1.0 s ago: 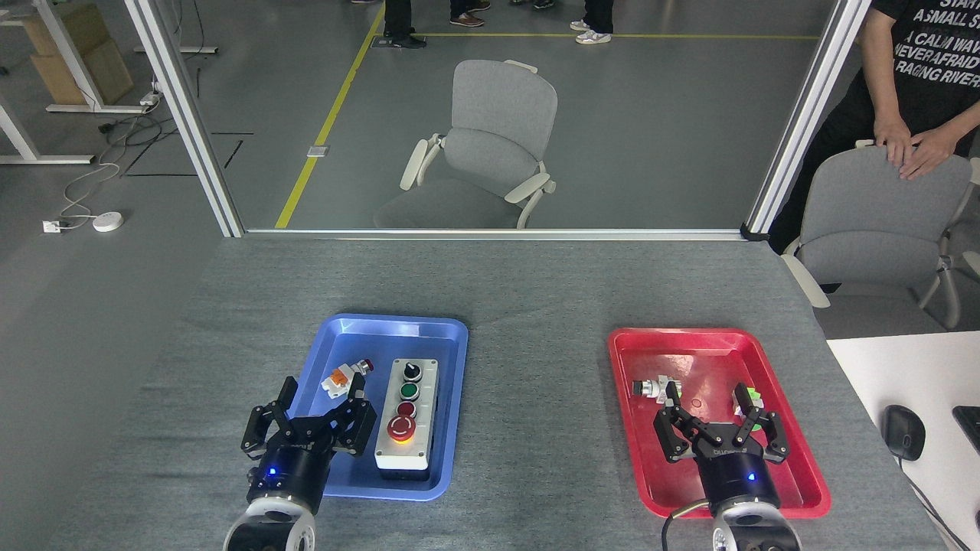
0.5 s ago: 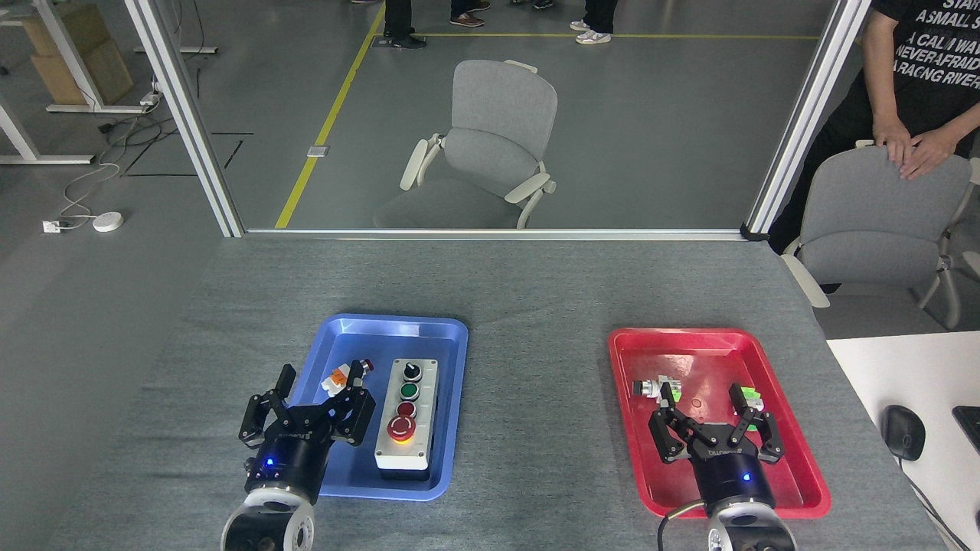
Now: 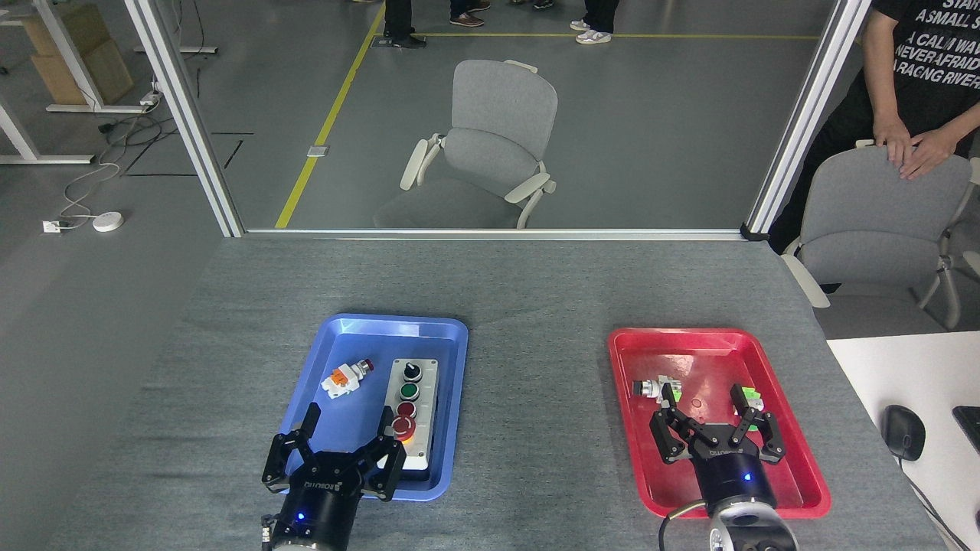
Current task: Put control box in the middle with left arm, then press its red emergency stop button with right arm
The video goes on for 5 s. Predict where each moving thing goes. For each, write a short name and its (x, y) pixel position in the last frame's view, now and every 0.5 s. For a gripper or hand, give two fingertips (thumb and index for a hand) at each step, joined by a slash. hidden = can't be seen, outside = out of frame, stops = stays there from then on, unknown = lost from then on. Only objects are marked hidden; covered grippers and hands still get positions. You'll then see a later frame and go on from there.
grey control box with buttons: (407, 418) (407, 418) (407, 415) (407, 415) (411, 403) (420, 384) (396, 349) (442, 334) (516, 359) (544, 378) (553, 397)
robot's left gripper: (312, 404)/(378, 404) (381, 462)/(445, 469) (379, 459)/(440, 465) (366, 446)/(427, 449) (378, 430)/(435, 430) (413, 401)/(416, 401) (387, 370)/(387, 370) (452, 349)/(452, 349) (505, 375)/(505, 375) (536, 393)/(536, 393) (541, 414)/(544, 416)

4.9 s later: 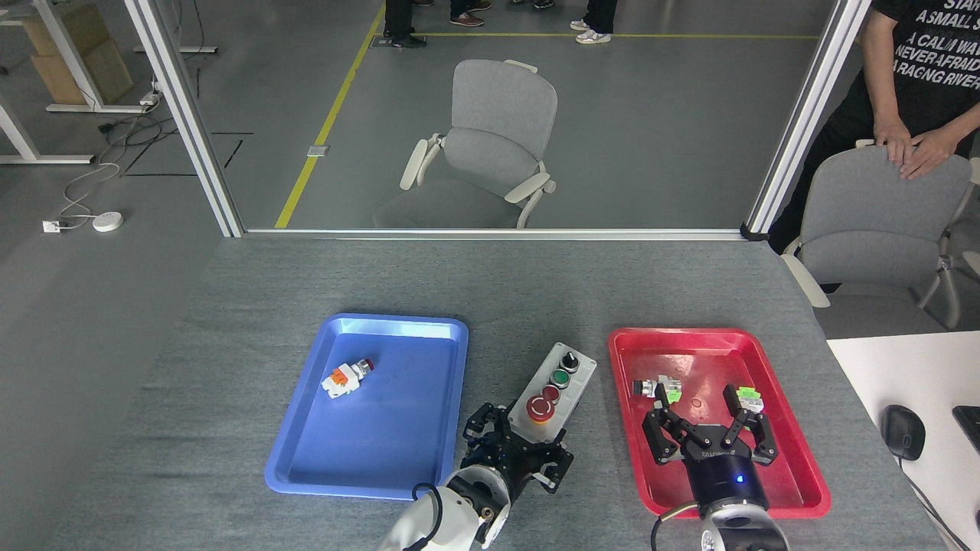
grey control box with buttons: (553, 396) (552, 400) (548, 406) (553, 419) stops
human hand on the left: (911, 148)/(905, 167) (911, 148)/(905, 167) (911, 148)/(905, 167) (911, 148)/(905, 167) (911, 148)/(905, 167) (911, 148)/(905, 167) (911, 148)/(905, 167) (911, 148)/(905, 167) (910, 146)/(906, 166) (859, 132)/(854, 151) (793, 116)/(786, 135)
human hand on the right: (910, 139)/(897, 171) (910, 139)/(897, 171) (910, 139)/(897, 171) (910, 139)/(897, 171) (910, 139)/(897, 171) (910, 139)/(897, 171) (910, 139)/(897, 171) (910, 139)/(897, 171) (910, 139)/(898, 171) (867, 128)/(859, 154) (812, 113)/(807, 130)
robot's left gripper: (542, 412)/(542, 412) (521, 408)/(561, 430) (513, 406)/(563, 434) (524, 431)/(577, 459) (479, 434)/(534, 459) (361, 381)/(421, 398) (242, 361)/(301, 357) (228, 358)/(288, 352) stops
robot's right gripper: (721, 385)/(659, 386) (722, 386)/(660, 386) (718, 387)/(656, 387) (694, 385)/(644, 388) (645, 386)/(624, 388) (564, 403)/(564, 403) (540, 415)/(540, 415) (550, 417)/(550, 417) (670, 372)/(608, 378) (721, 373)/(657, 376) (743, 387)/(678, 387)

